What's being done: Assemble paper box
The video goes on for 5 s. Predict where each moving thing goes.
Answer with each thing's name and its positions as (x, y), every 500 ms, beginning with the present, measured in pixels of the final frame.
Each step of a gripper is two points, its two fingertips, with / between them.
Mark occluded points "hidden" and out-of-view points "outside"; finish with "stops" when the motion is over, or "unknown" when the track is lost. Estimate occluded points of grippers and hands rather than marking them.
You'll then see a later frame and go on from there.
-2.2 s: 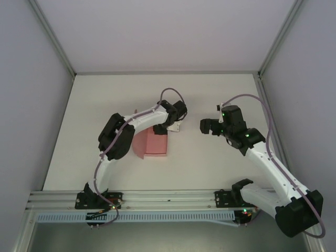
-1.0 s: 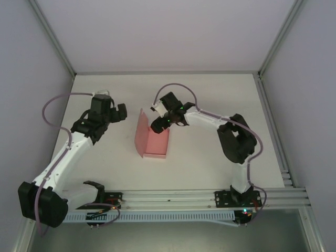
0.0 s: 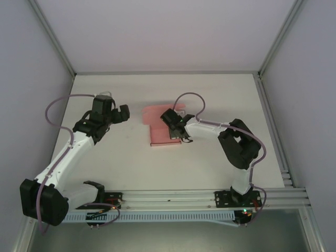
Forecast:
pink paper box: (164, 124) (164, 125) (164, 125) (164, 124) (165, 120) (165, 115) (166, 115) (166, 123) (167, 122) (166, 126) (165, 130)
robot's left gripper: (105, 112)/(124, 108) (126, 110)/(143, 114) (142, 108)/(151, 116) (146, 111)/(150, 116) (151, 111)/(151, 111) (151, 106)/(151, 106) (152, 107)/(152, 107) (153, 115)/(153, 115) (155, 114)/(155, 114) (154, 119)/(154, 119) (149, 127)/(165, 131)
robot's right gripper: (178, 131)/(178, 131) (171, 125)/(188, 124) (175, 108)/(187, 100) (177, 114)/(182, 109) (181, 110)/(181, 110) (179, 104)/(179, 104) (178, 105)/(178, 105) (178, 113)/(178, 113) (179, 113)/(179, 113) (179, 117)/(179, 117) (178, 122)/(178, 122)

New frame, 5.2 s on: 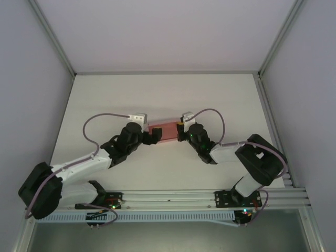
pink paper box: (165, 132) (164, 131) (164, 131) (164, 133) (165, 134) (167, 134) (169, 132) (171, 129) (177, 123) (179, 121) (181, 123)
robot's left gripper: (142, 125)/(160, 127) (135, 122)/(152, 116) (143, 130)/(154, 125) (146, 130)/(154, 127) (150, 128)/(154, 127) (154, 129)/(155, 129) (157, 126)/(157, 126) (153, 121)/(159, 120) (169, 118)/(177, 138) (168, 119)/(173, 139) (166, 116)/(171, 135)
robot's right gripper: (178, 122)/(178, 122) (177, 125)/(177, 124) (178, 134)/(180, 133) (182, 142)/(192, 138) (183, 133)/(200, 130) (182, 128)/(197, 131) (173, 127)/(181, 131) (177, 126)/(181, 128) (185, 116)/(189, 120) (186, 116)/(189, 123) (186, 118)/(189, 125)

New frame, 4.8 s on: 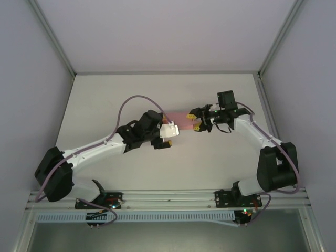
pink paper box: (181, 122) (181, 124) (178, 123) (172, 129) (169, 131) (168, 132) (166, 132) (167, 132) (167, 132) (166, 133) (164, 135)
robot's left gripper: (166, 119)/(171, 139) (168, 117)/(172, 130) (169, 120)/(171, 128) (165, 127)/(166, 135) (156, 128)/(158, 136) (158, 127)/(160, 135) (158, 128)/(159, 136) (158, 128)/(160, 136) (158, 128)/(159, 136) (157, 126)/(161, 137) (154, 110)/(165, 126)
robot's right gripper: (186, 117)/(189, 124) (186, 119)/(188, 126) (185, 117)/(187, 126) (194, 111)/(203, 123) (189, 117)/(198, 113) (181, 125)/(189, 119) (179, 122)/(182, 118) (179, 120)/(180, 120) (180, 122)/(180, 122) (179, 123)/(179, 123) (177, 124)/(177, 124)

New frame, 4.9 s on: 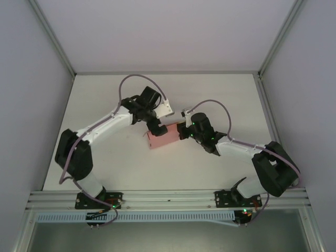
robot's left gripper: (157, 112)/(166, 129) (140, 123)/(152, 129) (144, 128)/(147, 130) (145, 129)/(145, 129) (146, 128)/(146, 128) (147, 128)/(147, 128) (146, 128)/(146, 128) (147, 130)/(147, 130) (149, 132)/(149, 132) (153, 132)/(153, 132) (154, 133)/(154, 133)
robot's right gripper: (177, 124)/(177, 124) (176, 123)/(176, 123) (175, 124)/(175, 124) (175, 125)/(175, 125) (175, 127)/(175, 127) (175, 128)/(175, 128) (175, 127)/(175, 127) (176, 129)/(176, 129) (173, 134)/(178, 131) (171, 132)/(189, 127) (180, 127)/(191, 128)

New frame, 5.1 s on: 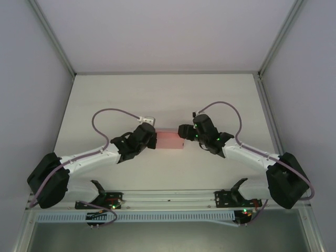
robot's left gripper: (153, 133)/(154, 133) (145, 132)/(164, 137) (141, 128)/(155, 125) (146, 133)/(155, 131) (150, 135)/(154, 133) (151, 135)/(153, 134) (152, 134)/(153, 134) (150, 132)/(157, 131) (134, 109)/(151, 107) (113, 104)/(133, 100) (112, 107)/(132, 103)
robot's right gripper: (180, 128)/(190, 129) (180, 129)/(189, 131) (179, 129)/(188, 131) (179, 129)/(187, 131) (179, 130)/(185, 130) (181, 131)/(182, 131) (182, 131)/(183, 130) (178, 128)/(182, 126) (172, 120)/(187, 113) (164, 140)/(167, 122) (163, 142)/(164, 127)

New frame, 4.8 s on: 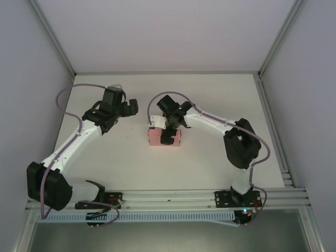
pink paper box: (164, 137) (169, 130) (173, 123) (175, 120) (175, 124) (176, 127) stops
robot's left gripper: (113, 106)/(132, 102) (112, 109)/(132, 106) (111, 109)/(131, 106) (109, 112)/(129, 109) (109, 113)/(129, 110) (109, 113)/(129, 110) (108, 110)/(128, 108) (87, 114)/(106, 109) (87, 114)/(106, 112) (93, 118)/(111, 117) (94, 116)/(113, 116)
robot's right gripper: (162, 139)/(163, 122) (165, 140)/(165, 130) (167, 128)/(168, 121) (174, 117)/(174, 110) (174, 126)/(174, 118) (176, 138)/(177, 119) (178, 125)/(188, 107) (217, 104)/(238, 103) (222, 115)/(241, 116) (224, 119)/(242, 120) (224, 113)/(242, 115)

